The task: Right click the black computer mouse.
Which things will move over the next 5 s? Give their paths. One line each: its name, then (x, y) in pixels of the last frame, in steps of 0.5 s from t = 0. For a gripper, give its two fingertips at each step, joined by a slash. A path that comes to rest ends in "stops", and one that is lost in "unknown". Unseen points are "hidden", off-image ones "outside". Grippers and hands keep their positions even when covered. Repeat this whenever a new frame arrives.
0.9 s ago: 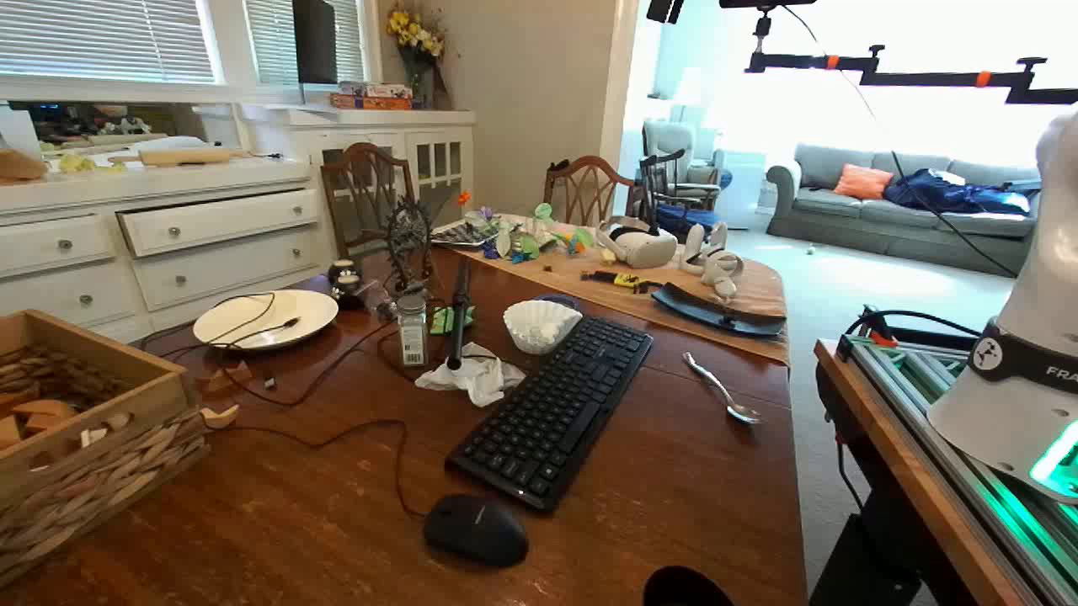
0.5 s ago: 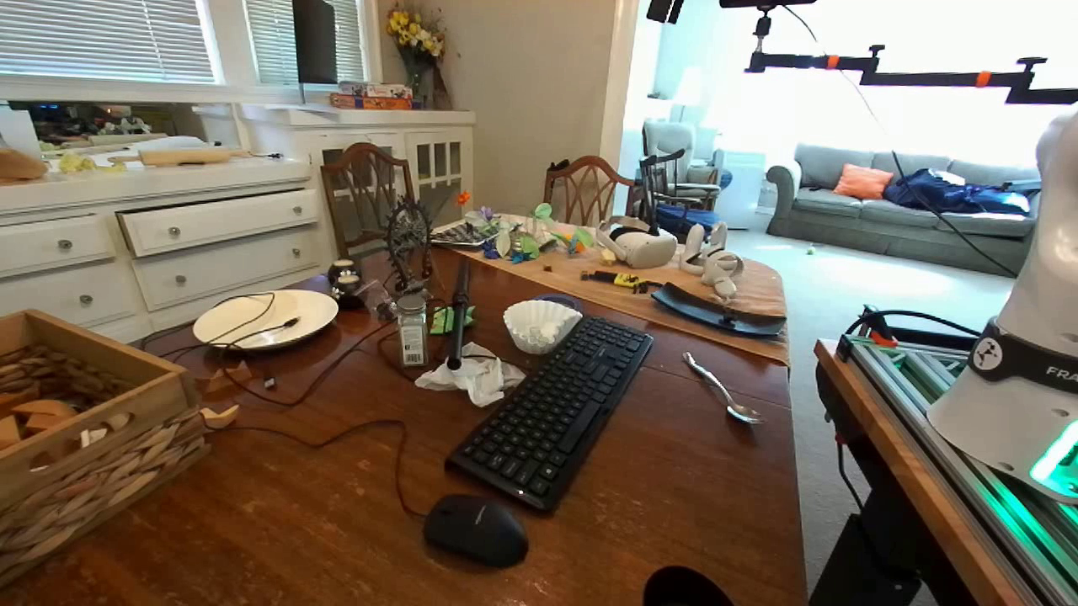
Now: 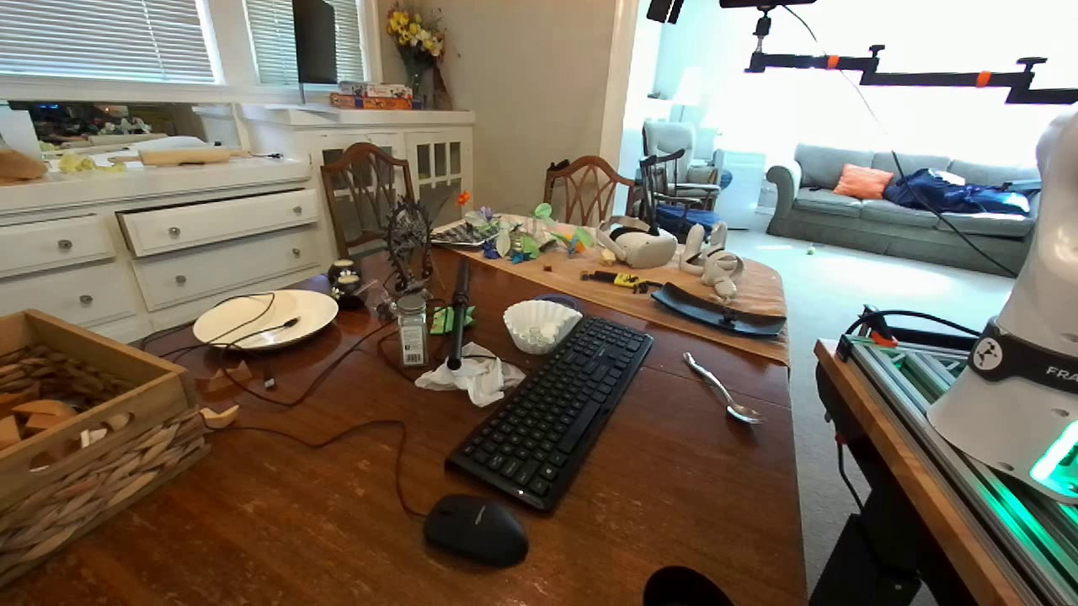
gripper: (666, 22)/(655, 23) (658, 28)/(648, 27) (558, 134)/(546, 140) (499, 252)/(488, 263) (463, 331)/(462, 332) (461, 366)/(461, 366) (462, 387)/(462, 387) (475, 434)/(475, 435) (478, 464)/(477, 464) (458, 472)/(458, 472) (447, 486)/(446, 486)

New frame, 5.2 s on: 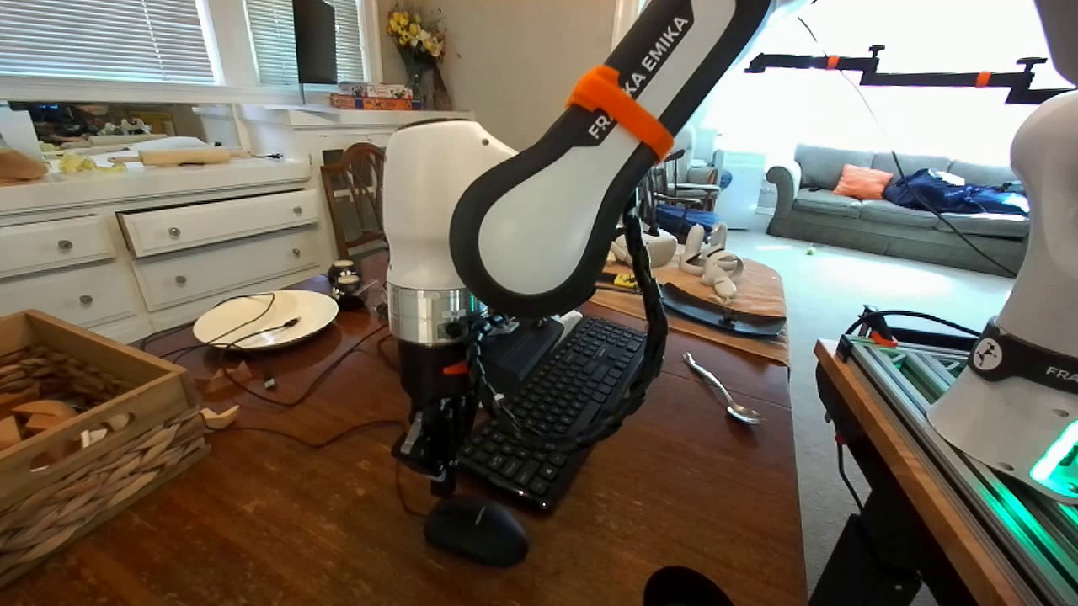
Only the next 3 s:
gripper: (445, 491)/(444, 491) (444, 494)/(444, 495) (444, 500)/(444, 501) (421, 472)/(421, 472) (455, 425)/(435, 453) (539, 349)/(507, 402) (593, 302)/(571, 344)

